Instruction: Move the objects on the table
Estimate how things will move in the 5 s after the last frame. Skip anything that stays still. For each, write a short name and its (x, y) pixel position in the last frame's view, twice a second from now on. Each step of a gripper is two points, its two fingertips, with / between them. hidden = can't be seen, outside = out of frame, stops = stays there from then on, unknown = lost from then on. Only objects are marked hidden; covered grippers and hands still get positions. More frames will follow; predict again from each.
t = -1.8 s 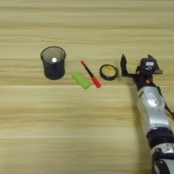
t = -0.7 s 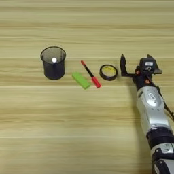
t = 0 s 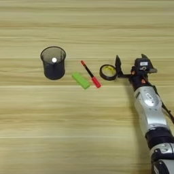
black tape roll with yellow core: (108, 72) (108, 72) (108, 72) (108, 72) (108, 72) (121, 74) (130, 76) (139, 78) (140, 79) (139, 79) (139, 79)
robot gripper: (117, 55)/(142, 54) (102, 64)/(124, 60) (99, 67)/(121, 64) (97, 71)/(117, 67) (98, 70)/(116, 67) (110, 71)/(129, 69) (118, 73)/(140, 71) (126, 75)/(151, 73) (117, 76)/(141, 72) (104, 77)/(126, 71) (91, 79)/(111, 69)

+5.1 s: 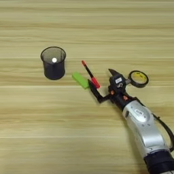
red and black marker: (91, 74) (91, 74) (91, 74) (91, 74) (91, 74) (91, 74) (92, 74) (93, 74) (96, 71) (96, 70) (105, 71)
robot gripper: (88, 79)/(108, 69) (90, 82)/(110, 72) (91, 82)/(111, 72) (91, 82)/(111, 73) (88, 82)/(109, 72) (89, 78)/(110, 70) (92, 77)/(107, 71) (94, 76)/(104, 72) (97, 75)/(101, 73) (97, 74)/(101, 72) (106, 75)/(110, 73)

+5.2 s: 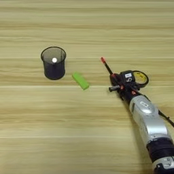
black tape roll with yellow core: (138, 79) (138, 79) (139, 79) (142, 78) stops
red and black marker: (110, 71) (119, 71) stops
robot gripper: (111, 75)/(114, 73) (119, 75)/(123, 74) (119, 75)/(125, 74) (116, 76)/(128, 73) (104, 76)/(122, 73) (91, 75)/(111, 68) (83, 79)/(104, 70) (77, 84)/(96, 74) (73, 88)/(90, 78) (76, 86)/(87, 79) (80, 83)/(88, 78)

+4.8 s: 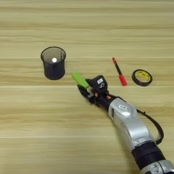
green rectangular block: (80, 81) (87, 77) (94, 74) (100, 71) stops
robot gripper: (77, 85)/(85, 79) (84, 81)/(92, 76) (91, 77)/(98, 73) (97, 73)/(105, 70) (95, 73)/(108, 70) (95, 73)/(112, 68) (100, 70)/(123, 66) (111, 70)/(135, 68) (121, 70)/(146, 70) (130, 71)/(156, 71) (129, 71)/(154, 72)

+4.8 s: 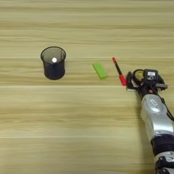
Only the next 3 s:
black tape roll with yellow core: (142, 77) (141, 77) (140, 77) (133, 74) (117, 72) (100, 76) (83, 79)
robot gripper: (129, 71)/(155, 72) (129, 71)/(151, 72) (129, 72)/(148, 72) (122, 69)/(141, 69) (106, 68)/(125, 66) (88, 74)/(106, 68) (71, 79)/(88, 71)

